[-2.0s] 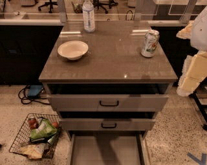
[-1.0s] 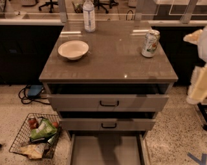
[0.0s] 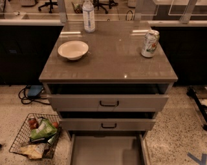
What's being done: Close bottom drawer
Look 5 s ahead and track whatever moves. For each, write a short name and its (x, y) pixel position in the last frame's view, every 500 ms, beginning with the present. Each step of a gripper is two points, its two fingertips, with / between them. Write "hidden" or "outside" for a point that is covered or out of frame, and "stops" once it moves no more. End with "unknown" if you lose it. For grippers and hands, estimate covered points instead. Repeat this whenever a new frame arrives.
robot gripper: outside (192, 118)/(194, 116) (189, 121)/(191, 120) (181, 139)/(183, 139) (172, 154)/(174, 153) (163, 162)/(165, 161) (159, 163)/(161, 162) outside outside outside outside

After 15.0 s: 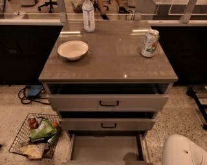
grey drawer with black handle: (107, 150) (107, 149) (107, 148) (107, 147) stops
robot gripper: outside (117, 163)/(125, 163) (116, 162)/(125, 162) (115, 160)/(124, 158) (115, 157)/(124, 155) stops

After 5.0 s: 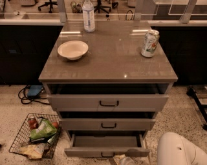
robot gripper: (114, 157)/(124, 155) (114, 157)/(124, 155) (114, 157)/(124, 155) (115, 157)/(124, 155) (115, 157)/(124, 155) (115, 157)/(123, 155) (114, 157)/(123, 155) (114, 157)/(123, 155) (114, 157)/(123, 155) (116, 158)/(123, 157) (117, 163)/(122, 162)

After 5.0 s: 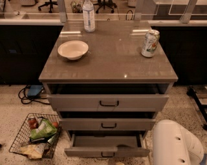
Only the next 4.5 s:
robot gripper: (117, 163)/(122, 162) outside outside outside outside (119, 155)/(123, 154) stops

